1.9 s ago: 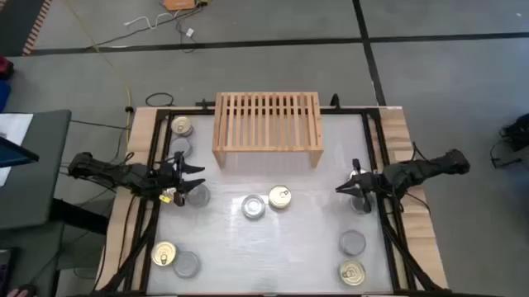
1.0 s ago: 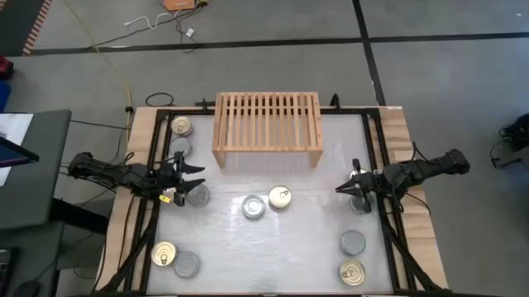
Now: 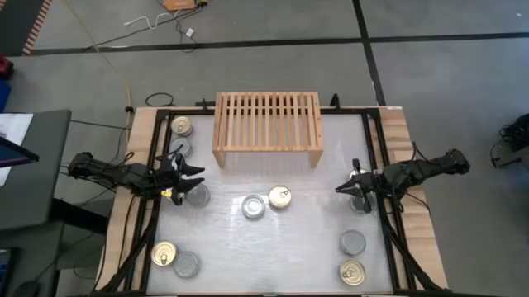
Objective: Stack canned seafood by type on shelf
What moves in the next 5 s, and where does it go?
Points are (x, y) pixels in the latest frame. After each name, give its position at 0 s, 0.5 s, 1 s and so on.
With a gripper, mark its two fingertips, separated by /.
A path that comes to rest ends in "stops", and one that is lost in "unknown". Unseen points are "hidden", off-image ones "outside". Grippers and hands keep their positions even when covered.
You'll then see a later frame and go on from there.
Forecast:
robot's left gripper: (206, 172)/(206, 180) (208, 169)/(209, 178) (224, 172)/(228, 179) (240, 190)/(246, 196) (241, 198)/(247, 202) (240, 200)/(247, 203) (243, 197)/(250, 199) (242, 202)/(250, 203) stops
robot's right gripper: (335, 191)/(335, 189) (335, 191)/(335, 189) (335, 191)/(335, 189) (335, 191)/(335, 189) (335, 191)/(335, 189) (335, 191)/(335, 189) (335, 191)/(335, 188) (335, 190)/(335, 188) (335, 180)/(334, 178) (327, 192)/(327, 190) (302, 199)/(302, 197)

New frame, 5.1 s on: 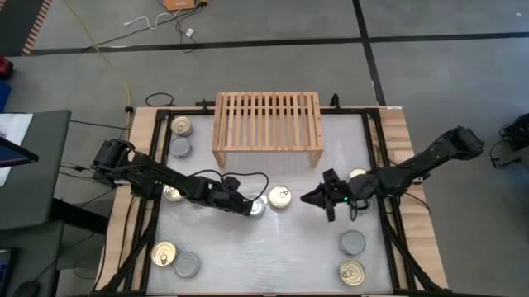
robot's left gripper: (241, 203)/(248, 205) (238, 206)/(245, 210) (229, 200)/(235, 206) (228, 206)/(233, 211) (228, 206)/(233, 211) (228, 206)/(233, 211) (228, 206)/(233, 211) (228, 205)/(234, 210) (230, 205)/(235, 210) (231, 208)/(236, 213) (234, 209)/(240, 212)
robot's right gripper: (300, 199)/(300, 197) (285, 210)/(285, 210) (261, 212)/(262, 211) (261, 213)/(262, 213) (260, 213)/(264, 212) (262, 211)/(266, 210) stops

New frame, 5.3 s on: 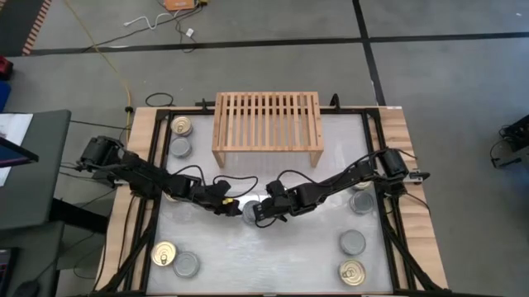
silver can: (253, 213) (253, 212) (252, 212) (257, 207) stops
robot's left gripper: (237, 212)/(243, 213) (236, 210)/(242, 211) (234, 206)/(240, 208) (236, 202)/(241, 203) (242, 199)/(247, 200) (243, 198)/(247, 199) (243, 196)/(248, 197) (242, 196)/(249, 198) (250, 194)/(257, 198) (254, 182)/(264, 188) (259, 186)/(270, 193)
robot's right gripper: (266, 209)/(266, 209) (266, 209)/(266, 209) (266, 210)/(267, 210) (267, 210)/(268, 210) (266, 210)/(266, 210) (265, 210)/(265, 210) (266, 212)/(266, 211) (272, 214)/(272, 214) (292, 206)/(292, 206) (318, 196)/(318, 195) (326, 199)/(327, 199)

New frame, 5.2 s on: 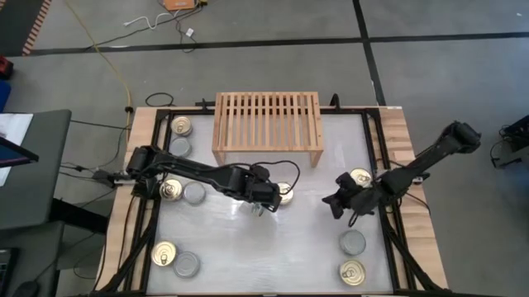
silver can: (260, 205) (259, 209) (259, 213) (255, 210) (260, 204) (255, 163) (241, 126) (235, 110) (231, 103) stops
robot's left gripper: (257, 189)/(269, 196) (260, 196)/(272, 202) (257, 204)/(269, 210) (253, 208)/(263, 215) (264, 204)/(269, 209) (247, 160)/(253, 164) (228, 121)/(231, 120) (225, 106)/(227, 103) stops
robot's right gripper: (322, 200)/(322, 200) (321, 196)/(321, 196) (321, 196)/(321, 196) (321, 196)/(321, 196) (321, 196)/(321, 196) (320, 194)/(320, 194) (317, 182)/(317, 182) (315, 170)/(315, 170) (308, 172)/(309, 172) (306, 173)/(307, 172) (293, 147)/(294, 147)

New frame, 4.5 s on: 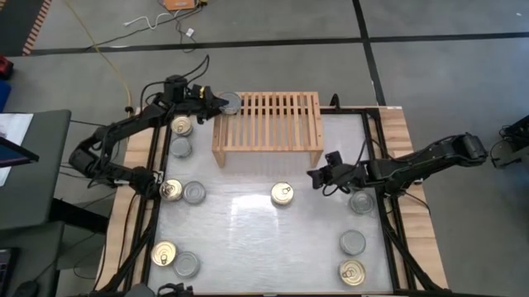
robot's left gripper: (226, 109)/(229, 102) (224, 109)/(228, 103) (224, 109)/(227, 102) (225, 109)/(228, 103) (225, 109)/(229, 103) (226, 110)/(230, 104) (226, 110)/(230, 104) (226, 110)/(230, 104) (226, 110)/(230, 104) (213, 100)/(217, 94) (210, 100)/(213, 95)
robot's right gripper: (306, 173)/(307, 172) (293, 147)/(294, 147) (272, 111)/(274, 109) (244, 99)/(250, 90) (232, 103)/(236, 96) (234, 104)/(236, 99) (234, 100)/(235, 98) (232, 105)/(234, 103) stops

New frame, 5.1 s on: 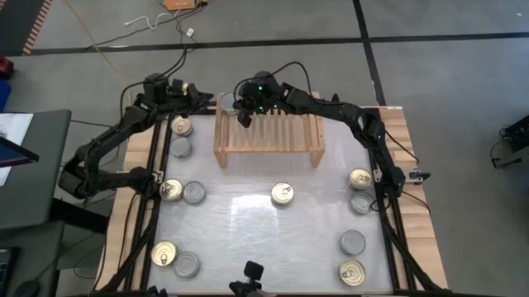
robot's left gripper: (209, 101)/(213, 96) (210, 105)/(214, 100) (208, 111)/(215, 114) (223, 135)/(229, 141) (238, 181)/(246, 186) (251, 207)/(259, 209) (256, 196)/(265, 198) (260, 189)/(268, 193) (261, 189)/(268, 194) (260, 192)/(268, 196) (260, 194)/(268, 198)
robot's right gripper: (233, 106)/(234, 104) (240, 100)/(241, 98) (271, 122)/(272, 122) (297, 157)/(297, 157) (321, 205)/(322, 204) (321, 216)/(322, 216) (303, 203)/(309, 202) (293, 189)/(301, 188) (287, 195)/(294, 193) stops

